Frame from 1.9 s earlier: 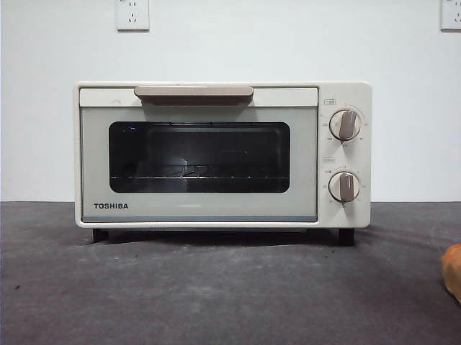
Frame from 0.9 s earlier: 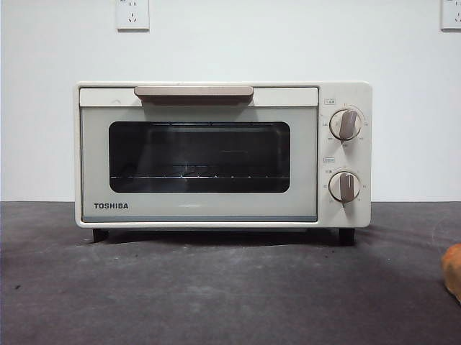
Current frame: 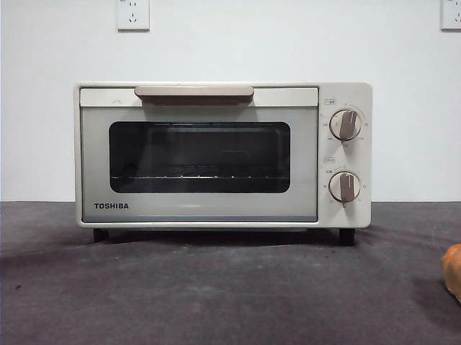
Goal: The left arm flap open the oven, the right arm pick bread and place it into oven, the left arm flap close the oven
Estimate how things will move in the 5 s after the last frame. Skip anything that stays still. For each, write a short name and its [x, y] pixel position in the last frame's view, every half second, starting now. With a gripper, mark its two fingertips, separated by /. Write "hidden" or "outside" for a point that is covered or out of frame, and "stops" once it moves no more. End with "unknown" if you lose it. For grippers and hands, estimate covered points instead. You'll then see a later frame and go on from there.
golden bread loaf: [457, 275] [457, 275] [457, 275] [457, 275] [457, 275] [457, 275] [455, 234] [457, 99] hidden hidden hidden
left gripper: outside outside outside outside outside outside outside [154, 32]/[161, 25] [172, 62]/[180, 56] [179, 90]/[186, 84] [171, 95]/[178, 89]
right gripper: outside outside outside outside outside [434, 250]/[460, 266] [453, 213]/[460, 223] outside outside outside outside

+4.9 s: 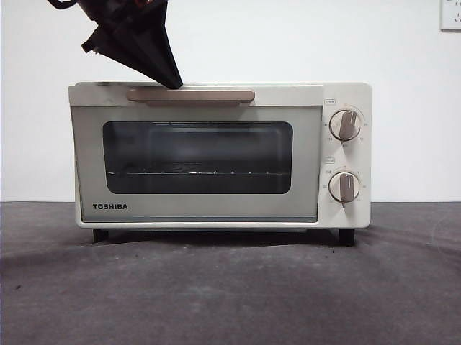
golden bread loaf: hidden hidden hidden hidden hidden [343, 36] [238, 101] [222, 141] [231, 153] [240, 164] [241, 165]
oven door with glass window: [197, 155] [194, 158] [192, 172] [189, 196] [187, 238] stops
left gripper: [174, 91]/[181, 85] [162, 106]/[170, 99] [150, 143]/[158, 136] [139, 179]/[149, 172] [127, 164]/[138, 155] outside outside outside outside outside outside
right gripper: outside outside outside outside outside [278, 24]/[300, 52] [240, 77]/[259, 99] [222, 126]/[239, 140] [218, 136]/[249, 156] [203, 122]/[254, 155] [249, 36]/[296, 74]

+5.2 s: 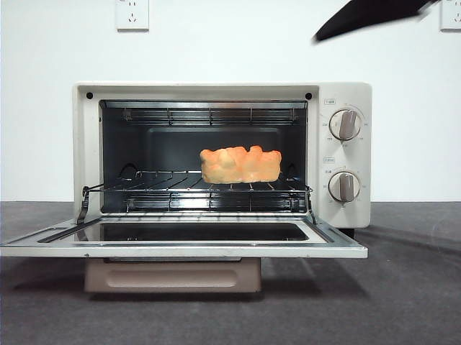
golden bread loaf: [241, 165] [241, 165] [241, 165] [241, 165] [241, 165] [241, 165] [243, 164] [242, 158] [242, 155] [241, 159] [241, 160]
oven door with glass window: [187, 237] [187, 237] [187, 237] [187, 237] [187, 237] [187, 237] [188, 232] [188, 208] [193, 177] [198, 159] [200, 155]
left gripper: outside outside outside outside outside [2, 289]/[7, 285] [5, 283]/[11, 277] [17, 246]/[24, 239] [54, 177]/[59, 172] [91, 112]/[93, 108] [98, 31]/[100, 27]

